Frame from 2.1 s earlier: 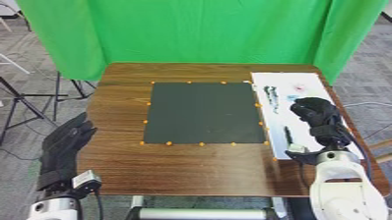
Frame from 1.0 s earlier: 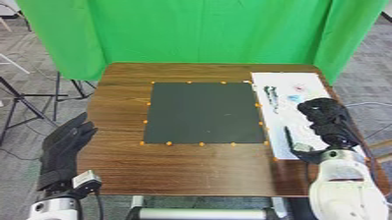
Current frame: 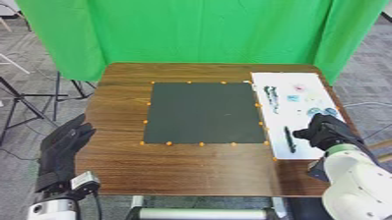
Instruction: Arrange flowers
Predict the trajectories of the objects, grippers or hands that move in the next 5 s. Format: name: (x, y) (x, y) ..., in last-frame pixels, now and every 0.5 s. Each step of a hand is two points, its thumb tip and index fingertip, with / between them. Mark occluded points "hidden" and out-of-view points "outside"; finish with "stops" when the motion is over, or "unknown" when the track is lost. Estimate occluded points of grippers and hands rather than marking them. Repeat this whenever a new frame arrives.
short dark green leafy sprig: (290, 139) (290, 139) (290, 139) (290, 139) (290, 139) (290, 139) (288, 139) (285, 139) (283, 139) (264, 128) (241, 114)
left hand: (75, 133)/(84, 114) (75, 131)/(85, 113) (76, 130)/(85, 112) (75, 129)/(85, 112) (74, 128)/(84, 111) (73, 128)/(83, 111) (73, 128)/(83, 111) (72, 128)/(82, 111) (71, 128)/(82, 111) (64, 128)/(74, 110) (55, 127)/(66, 109)
right hand: (293, 134)/(311, 122) (290, 139)/(305, 127) (287, 144)/(300, 133) (285, 147)/(296, 136) (284, 147)/(294, 137) (284, 147)/(292, 138) (283, 146)/(290, 138) (282, 146)/(288, 137) (280, 146)/(286, 137) (263, 135)/(268, 126) (241, 122)/(246, 112)

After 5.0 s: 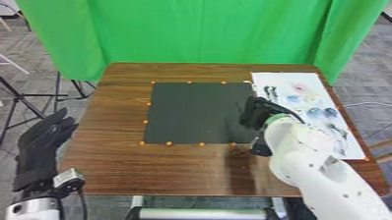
short dark green leafy sprig: (241, 114) (199, 121) (170, 124) (169, 128) (168, 131) stops
left hand: (55, 127)/(66, 109) (59, 129)/(69, 111) (73, 122)/(84, 104) (79, 119)/(89, 102) (84, 116)/(95, 99) (84, 116)/(94, 99) (75, 119)/(85, 102) (69, 124)/(79, 106) (69, 130)/(78, 111) stops
right hand: (241, 122)/(246, 112) (199, 126)/(203, 118) (170, 129)/(173, 120) (169, 132)/(173, 124) (169, 135)/(172, 127) (167, 132)/(171, 123) (163, 121)/(171, 107) (187, 112)/(198, 97) (252, 106)/(267, 94) (302, 111)/(319, 100) (325, 128)/(342, 117)

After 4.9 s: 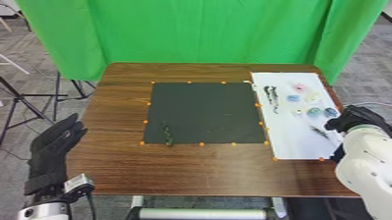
branched green sprig with buds: (330, 136) (330, 136) (331, 137) (332, 137) (331, 131) (311, 111) (258, 98) (216, 104) (200, 120) (192, 129) (191, 128)
left hand: (69, 133)/(77, 114) (70, 132)/(79, 113) (70, 131)/(78, 112) (69, 131)/(78, 112) (69, 131)/(78, 112) (69, 131)/(77, 112) (70, 131)/(79, 112) (74, 129)/(82, 110) (77, 125)/(87, 107) (79, 124)/(89, 106) (80, 124)/(90, 105)
right hand: (325, 126)/(342, 115) (325, 136)/(342, 124) (328, 138)/(341, 128) (331, 141)/(339, 132) (331, 137)/(337, 130) (317, 118)/(324, 111) (265, 106)/(271, 98) (223, 110)/(229, 102) (207, 124)/(211, 116) (197, 131)/(200, 123) (194, 132)/(198, 123)

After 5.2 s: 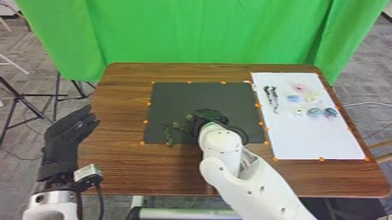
two-stemmed green sprig: (272, 99) (272, 99) (272, 99) hidden (272, 99) (272, 99) (272, 99) (273, 98) (271, 94) (257, 76) (243, 105)
left hand: (81, 123)/(91, 105) (77, 126)/(86, 108) (75, 129)/(84, 110) (79, 130)/(88, 111) (82, 129)/(91, 110) (83, 128)/(92, 110) (85, 128)/(94, 110) (86, 128)/(95, 110) (83, 129)/(92, 111) (80, 129)/(89, 111) (80, 130)/(89, 111)
right hand: (194, 133)/(197, 123) (188, 121)/(198, 107) (208, 99)/(224, 85) (253, 90)/(264, 79) (267, 97)/(275, 87) (267, 101)/(273, 91) (265, 104)/(270, 94) (268, 103)/(272, 95) (267, 98)/(271, 90) (256, 83)/(262, 76) (245, 112)/(251, 104)

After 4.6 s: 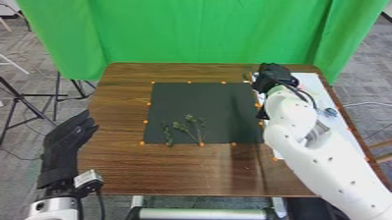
two-stemmed green sprig: (251, 81) (241, 111) (234, 125) (230, 127) stops
right hand: (252, 87)/(258, 79) (243, 118)/(249, 110) (236, 133)/(241, 124) (230, 134)/(236, 124) (231, 126)/(240, 115) (235, 113)/(250, 99) (255, 109)/(268, 95) (278, 107)/(288, 94) (293, 109)/(301, 97) (294, 114)/(302, 103) (292, 115)/(300, 105)

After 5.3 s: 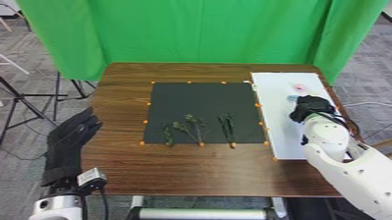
small white flower: hidden hidden hidden (232, 92) (188, 106) (155, 122) (149, 129) (153, 125) (151, 128) (148, 131) (148, 125)
left hand: (83, 126)/(92, 108) (83, 126)/(92, 107) (80, 127)/(89, 108) (65, 134)/(75, 115) (61, 135)/(70, 117) (65, 130)/(74, 111) (69, 126)/(78, 108) (71, 125)/(81, 106) (73, 124)/(83, 106) (77, 123)/(86, 105) (79, 123)/(88, 104)
right hand: (290, 116)/(298, 107) (292, 115)/(296, 109) (276, 107)/(279, 100) (235, 97)/(235, 90) (192, 110)/(190, 103) (159, 125)/(156, 118) (153, 133)/(149, 125) (156, 127)/(152, 119) (154, 130)/(151, 122) (151, 132)/(148, 123) (152, 127)/(149, 119)

